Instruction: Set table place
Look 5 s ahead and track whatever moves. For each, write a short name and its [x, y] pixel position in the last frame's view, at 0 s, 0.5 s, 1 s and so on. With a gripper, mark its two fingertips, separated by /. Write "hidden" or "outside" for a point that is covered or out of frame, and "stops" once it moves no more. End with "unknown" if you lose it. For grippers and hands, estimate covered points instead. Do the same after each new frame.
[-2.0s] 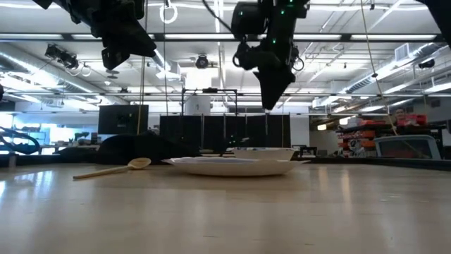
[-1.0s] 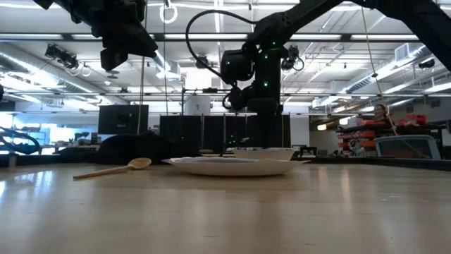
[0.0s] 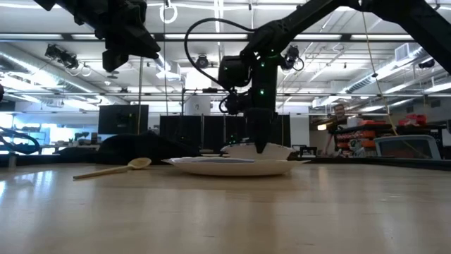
white bowl with blue pattern: [257, 153] [256, 123] [243, 109] [232, 109] [231, 143] [231, 145] [230, 149] [230, 152] stops
robot's left gripper: [158, 57]/[159, 51] [158, 57]/[159, 51] [159, 54]/[160, 48] [160, 34]/[160, 27] [157, 30]/[156, 23] [157, 31]/[156, 23] [157, 31]/[156, 23] [157, 32]/[156, 24] [156, 33]/[155, 24] [151, 12]/[150, 3] [102, 69]/[107, 66]
robot's right gripper: [259, 153]/[259, 153] [256, 117]/[256, 117] [252, 71]/[252, 71] [251, 98]/[251, 98] [255, 140]/[255, 140] [256, 145]/[254, 144] [257, 146]/[250, 144] [252, 107]/[247, 108] [255, 13]/[252, 23] outside outside

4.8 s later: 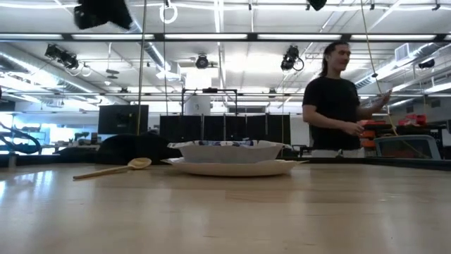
wooden spoon: [117, 169] [117, 169] [117, 169] [117, 169] [117, 169] [115, 169] [111, 169] [107, 165] [102, 143] [112, 126] [142, 131]
robot's left gripper: [128, 33]/[129, 27] [101, 93]/[107, 91] [118, 129]/[127, 129] [128, 161]/[135, 161] [129, 161]/[136, 162] [127, 171]/[132, 172] [129, 173]/[130, 173] [127, 167]/[127, 167] [118, 148]/[119, 148] [140, 104]/[141, 104] [199, 89]/[199, 88]

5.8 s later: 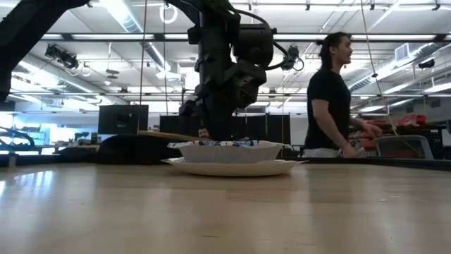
wooden spoon: [190, 139] [196, 145] [199, 147] stops
wooden fork: hidden hidden hidden hidden hidden hidden hidden hidden hidden [445, 147] [414, 150]
robot's left gripper: [217, 144]/[219, 144] [218, 145]/[222, 143] [216, 96]/[219, 94] [191, 36]/[194, 34] [186, 8]/[188, 6] outside outside stops
robot's right gripper: outside outside outside [437, 11]/[446, 24] outside outside outside outside outside outside [403, 141]/[404, 141]

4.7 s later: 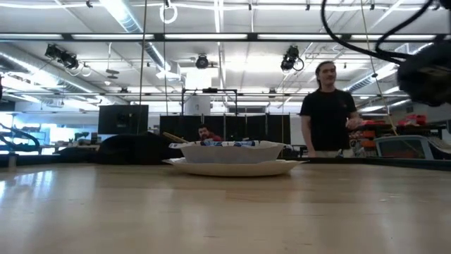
wooden fork: [445, 147] [394, 152] [358, 159] [349, 165] [344, 167] [340, 169] stops
robot's left gripper: outside outside outside outside outside outside [167, 45]/[169, 44] [162, 80]/[168, 79] [159, 110]/[162, 109] [161, 126]/[163, 126] [146, 144]/[147, 144]
robot's right gripper: outside [363, 137]/[364, 137] [337, 155]/[337, 155] [333, 162]/[334, 162] [326, 160]/[331, 162] [318, 144]/[327, 148] [308, 103]/[315, 109] [305, 88]/[313, 97] stops

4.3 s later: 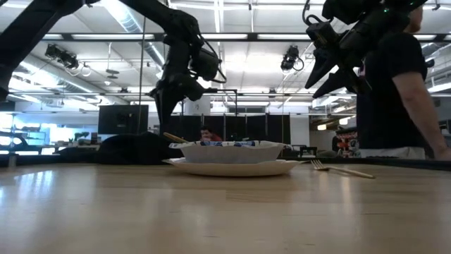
robot's left gripper: [160, 122]/[162, 122] [148, 140]/[149, 140] [143, 143]/[144, 143] [139, 136]/[139, 136] [141, 134]/[141, 134] [143, 130]/[143, 130] [142, 130]/[142, 130] [144, 131]/[144, 131] [144, 137]/[144, 137] [142, 137]/[142, 136] [125, 144]/[124, 144]

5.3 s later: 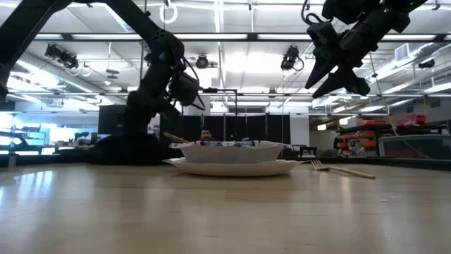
black cloth napkin: [139, 150] [151, 137] [179, 127] [178, 123] [171, 120] [129, 120] [92, 133] [88, 143] stops
robot's left gripper: [124, 140]/[124, 140] [159, 100]/[159, 100] [186, 70]/[186, 70] [186, 70]/[186, 70] [182, 51]/[182, 51] [119, 40]/[119, 40] [88, 92]/[88, 92] [84, 111]/[86, 109] [54, 96]/[56, 86] outside outside
robot's right gripper: [305, 88]/[312, 97] [286, 66]/[289, 74] [255, 58]/[257, 66] [244, 57]/[245, 62] [251, 45]/[251, 51] stops

